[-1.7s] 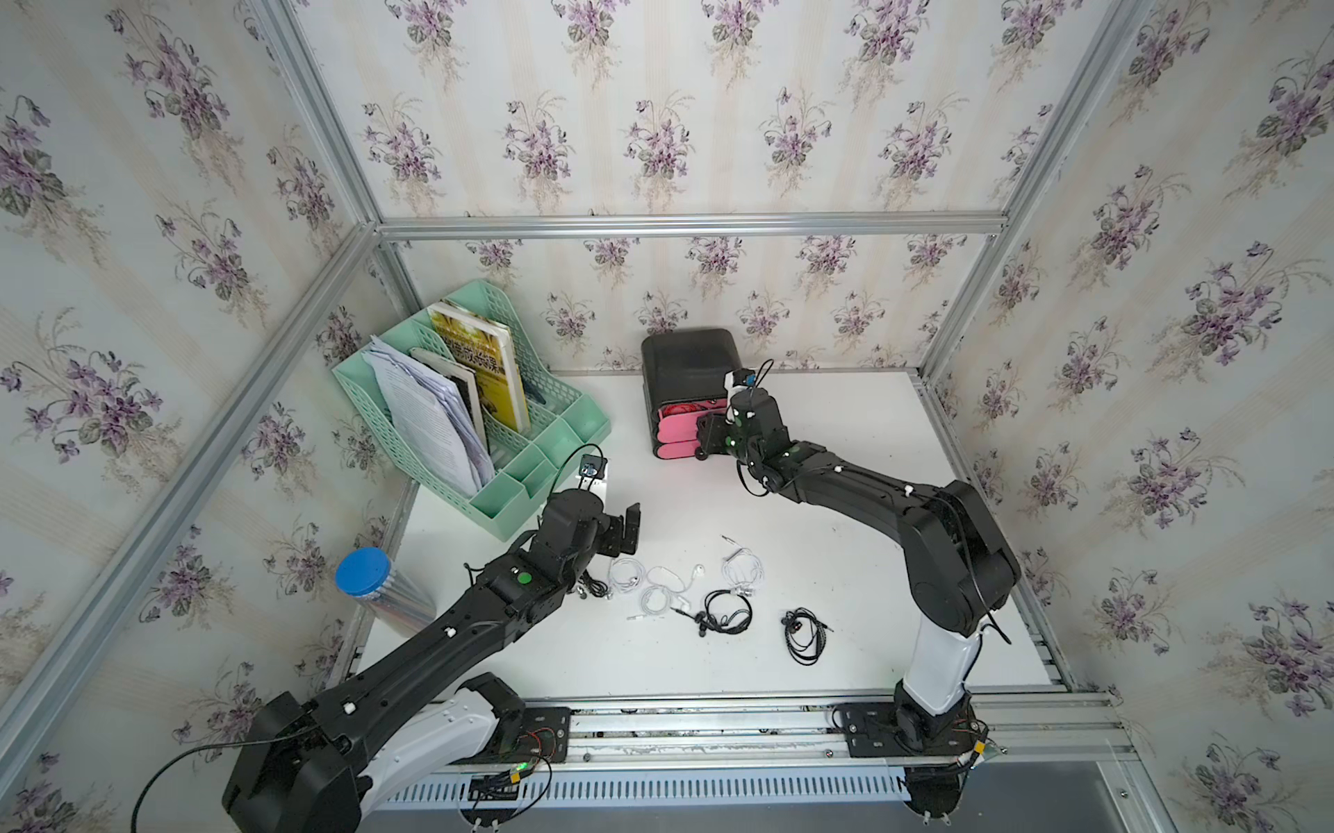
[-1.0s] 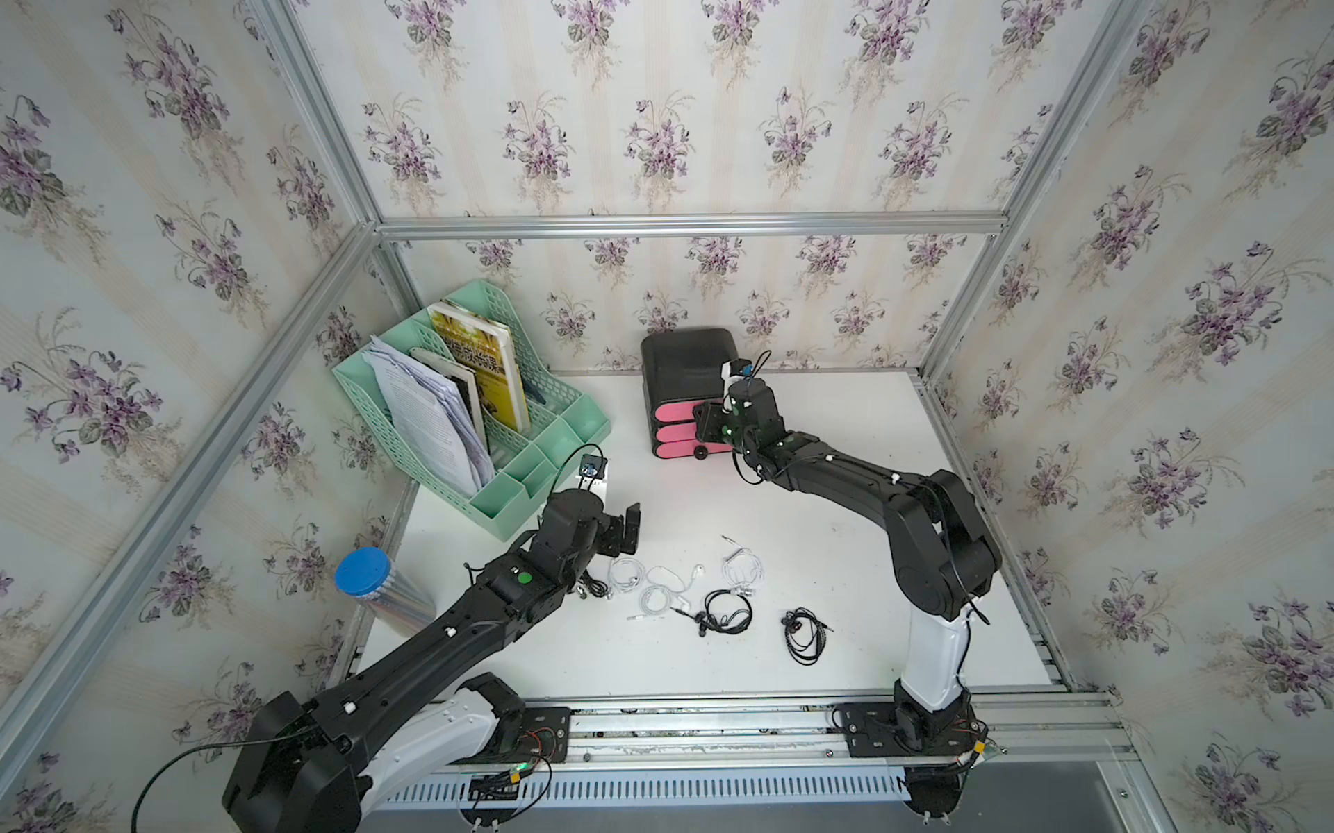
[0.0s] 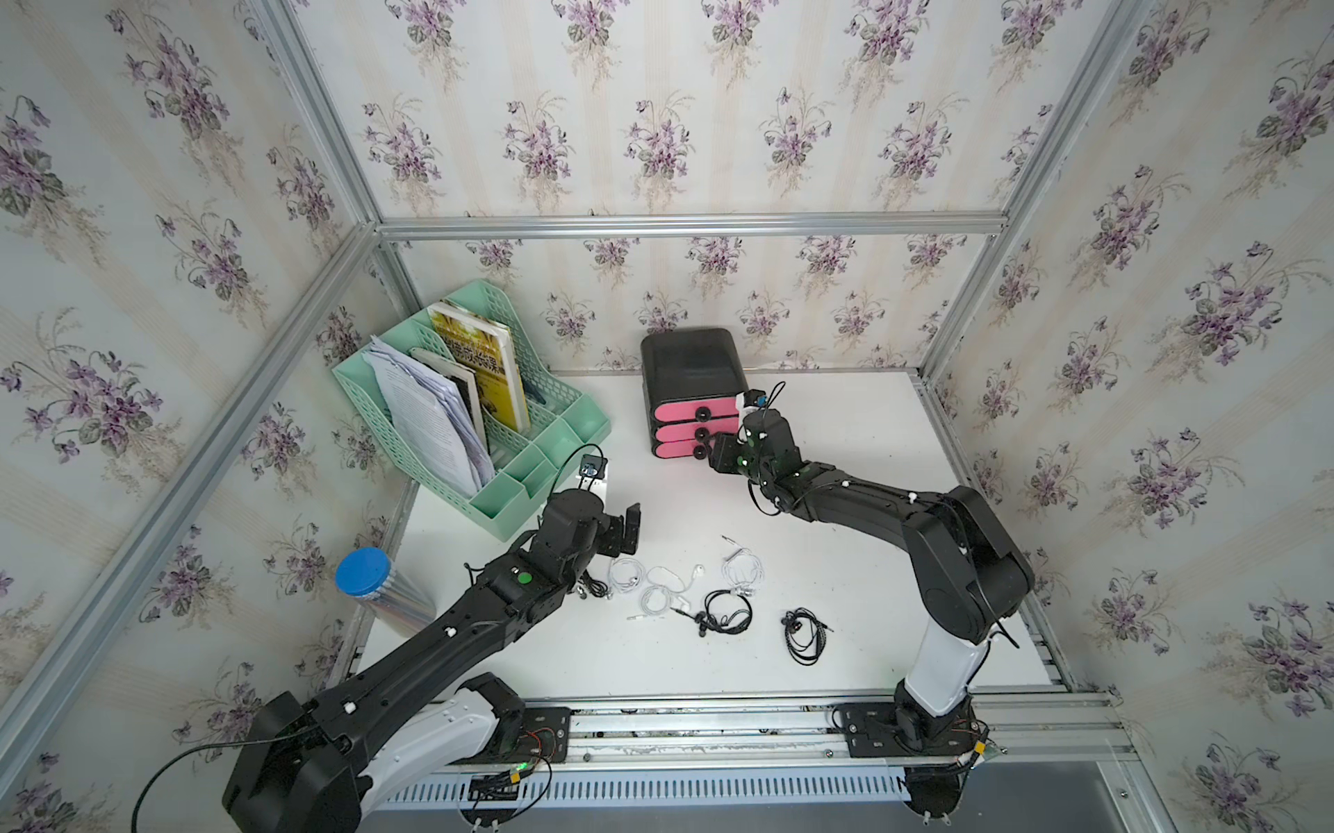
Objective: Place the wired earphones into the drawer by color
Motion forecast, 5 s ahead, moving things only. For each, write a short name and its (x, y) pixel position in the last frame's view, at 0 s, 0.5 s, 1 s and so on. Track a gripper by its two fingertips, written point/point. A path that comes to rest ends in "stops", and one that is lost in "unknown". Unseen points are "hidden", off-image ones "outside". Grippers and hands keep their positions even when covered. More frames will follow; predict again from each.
pink drawer with black knob: (694, 429) (694, 429) (694, 429) (694, 429) (694, 429) (694, 429) (694, 427) (698, 431) (704, 437) (708, 444) (710, 451)
robot's right gripper: (705, 440)/(727, 442) (696, 437)/(716, 440) (693, 431)/(709, 435) (693, 428)/(709, 432) (693, 428)/(709, 432) (694, 433)/(709, 437) (695, 431)/(707, 434) (702, 443)/(715, 446) (708, 460)/(721, 463) (717, 476)/(731, 478) (719, 488)/(733, 490)

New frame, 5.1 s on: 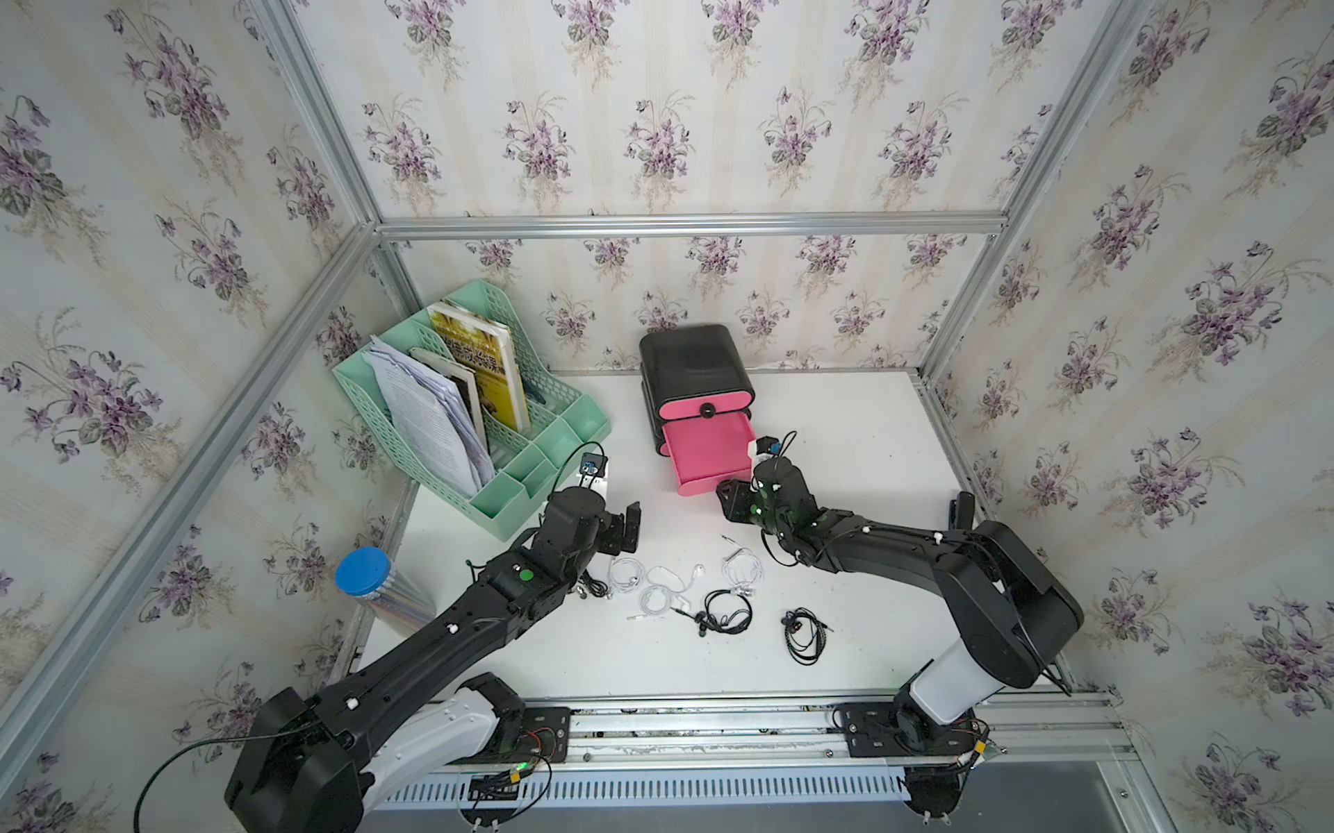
white wired earphones: (742, 564) (742, 564) (742, 564) (742, 564) (742, 564) (742, 564) (740, 562) (737, 536) (732, 495) (711, 460) (697, 461)
robot's right gripper: (719, 489)/(734, 491) (719, 487)/(740, 490) (741, 516)/(766, 517) (753, 559)/(777, 559) (749, 567)/(768, 567) (748, 568)/(761, 568) (755, 567)/(757, 567) (762, 541)/(765, 541) (762, 497)/(764, 497) (727, 457)/(730, 457) (711, 458)/(713, 457)

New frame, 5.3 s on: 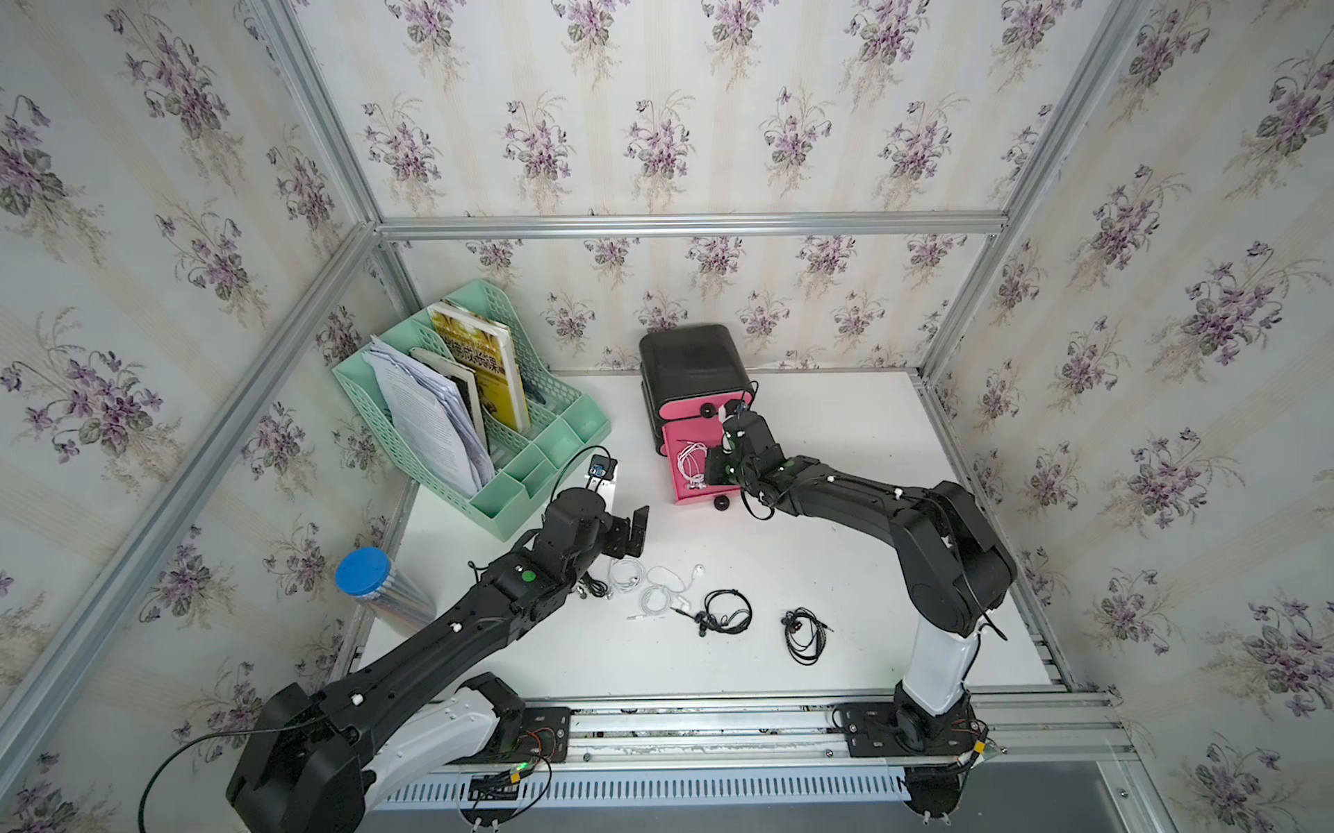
robot's left gripper: (595, 494)/(646, 510) (594, 494)/(646, 509) (595, 496)/(646, 511) (608, 528)/(660, 539) (610, 555)/(656, 569) (620, 567)/(650, 580) (623, 573)/(644, 583) (622, 578)/(639, 587) (625, 583)/(637, 590) (629, 579)/(637, 583) (631, 550)/(639, 554)
robot's right gripper: (708, 458)/(710, 458) (705, 450)/(727, 450) (747, 470)/(790, 468) (773, 490)/(823, 489) (782, 485)/(833, 486) stops

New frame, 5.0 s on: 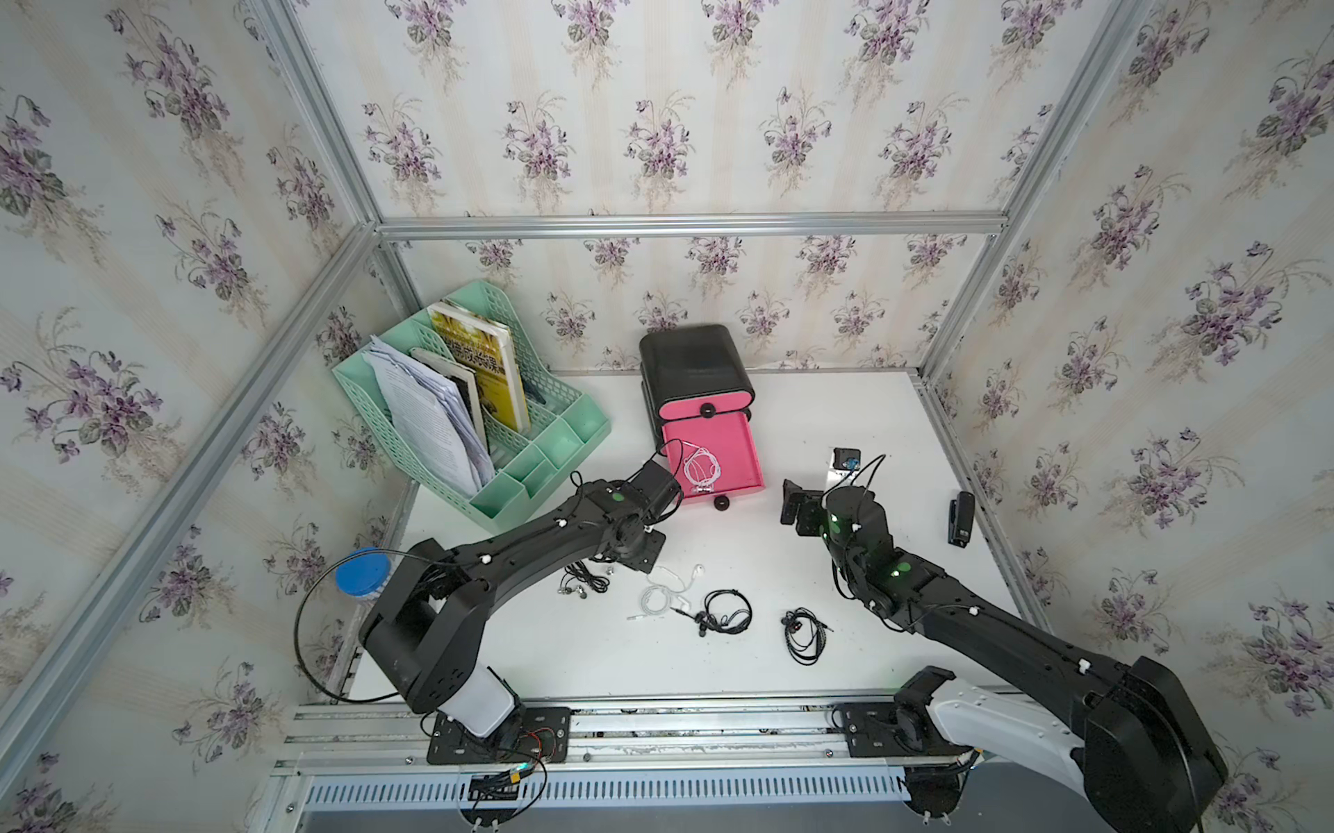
robot's left gripper: (631, 550)/(639, 554) (651, 497)/(661, 501) (689, 461)/(698, 464) (703, 454)/(712, 458) (700, 456)/(717, 462) (679, 444)/(715, 456) (590, 478)/(645, 491) (547, 510)/(604, 520) stops
robot's right gripper: (786, 483)/(838, 485) (789, 482)/(841, 485) (792, 481)/(844, 484) (792, 481)/(845, 485) (793, 481)/(845, 484) (789, 483)/(840, 486) (743, 497)/(782, 487) (676, 568)/(702, 548) (658, 594)/(676, 579) (657, 598)/(670, 587) (660, 595)/(664, 591)

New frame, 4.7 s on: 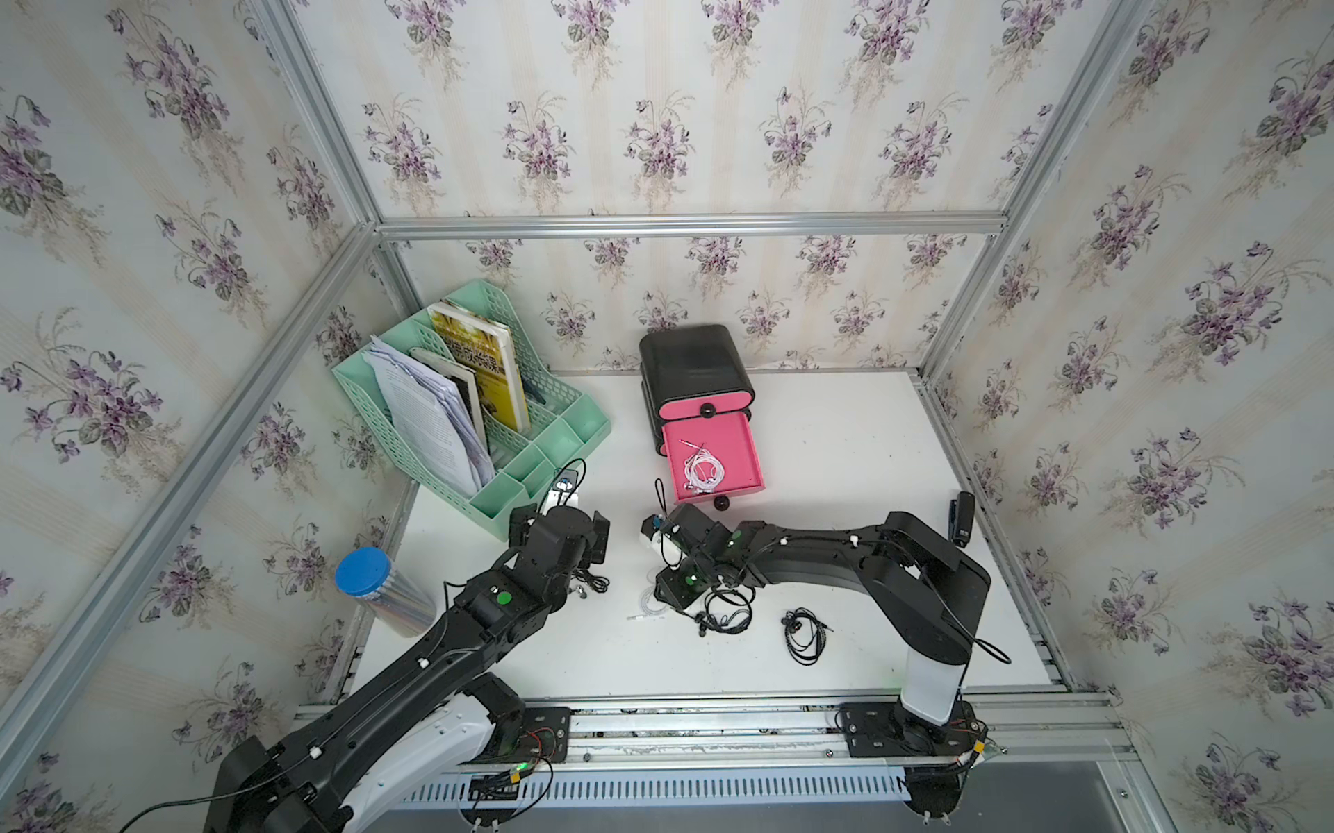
white wired earphones: (665, 594) (663, 587) (663, 572) (680, 526) (711, 476) (721, 452) stops
robot's right gripper: (656, 598)/(668, 588) (661, 594)/(663, 592) (664, 565)/(667, 563) (679, 520)/(682, 518) (719, 468)/(721, 467) (729, 443)/(731, 443) (727, 448)/(729, 447) (739, 448)/(741, 448) (731, 446)/(747, 445) (742, 438)/(764, 437) (748, 441)/(769, 443)

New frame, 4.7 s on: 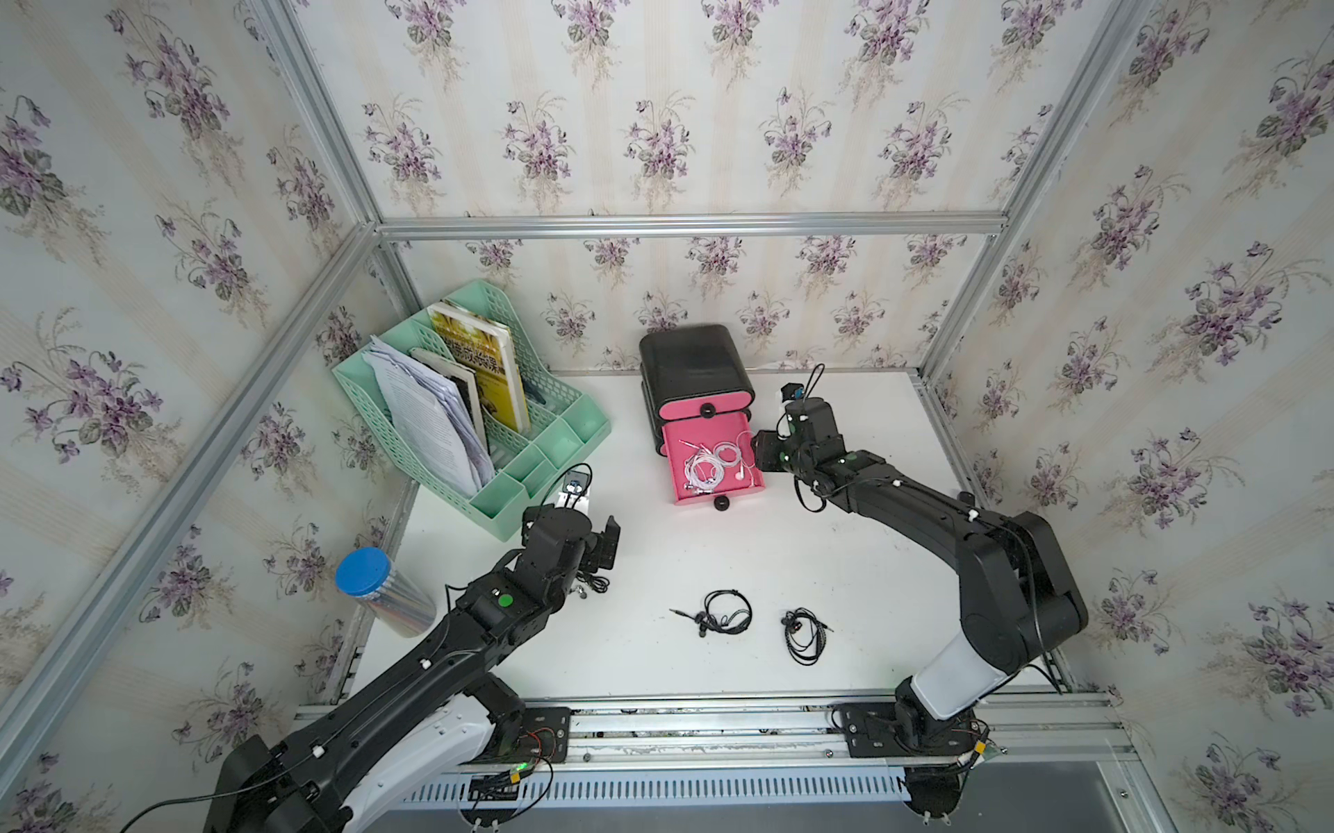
robot's right gripper: (752, 442)/(774, 442) (744, 440)/(764, 442) (737, 443)/(756, 444) (729, 444)/(747, 445) (721, 447)/(732, 447) (698, 440)/(708, 439) (717, 438)/(731, 438) (717, 454)/(731, 453) (717, 456)/(729, 455) (709, 451)/(719, 451) (698, 451)/(708, 452)

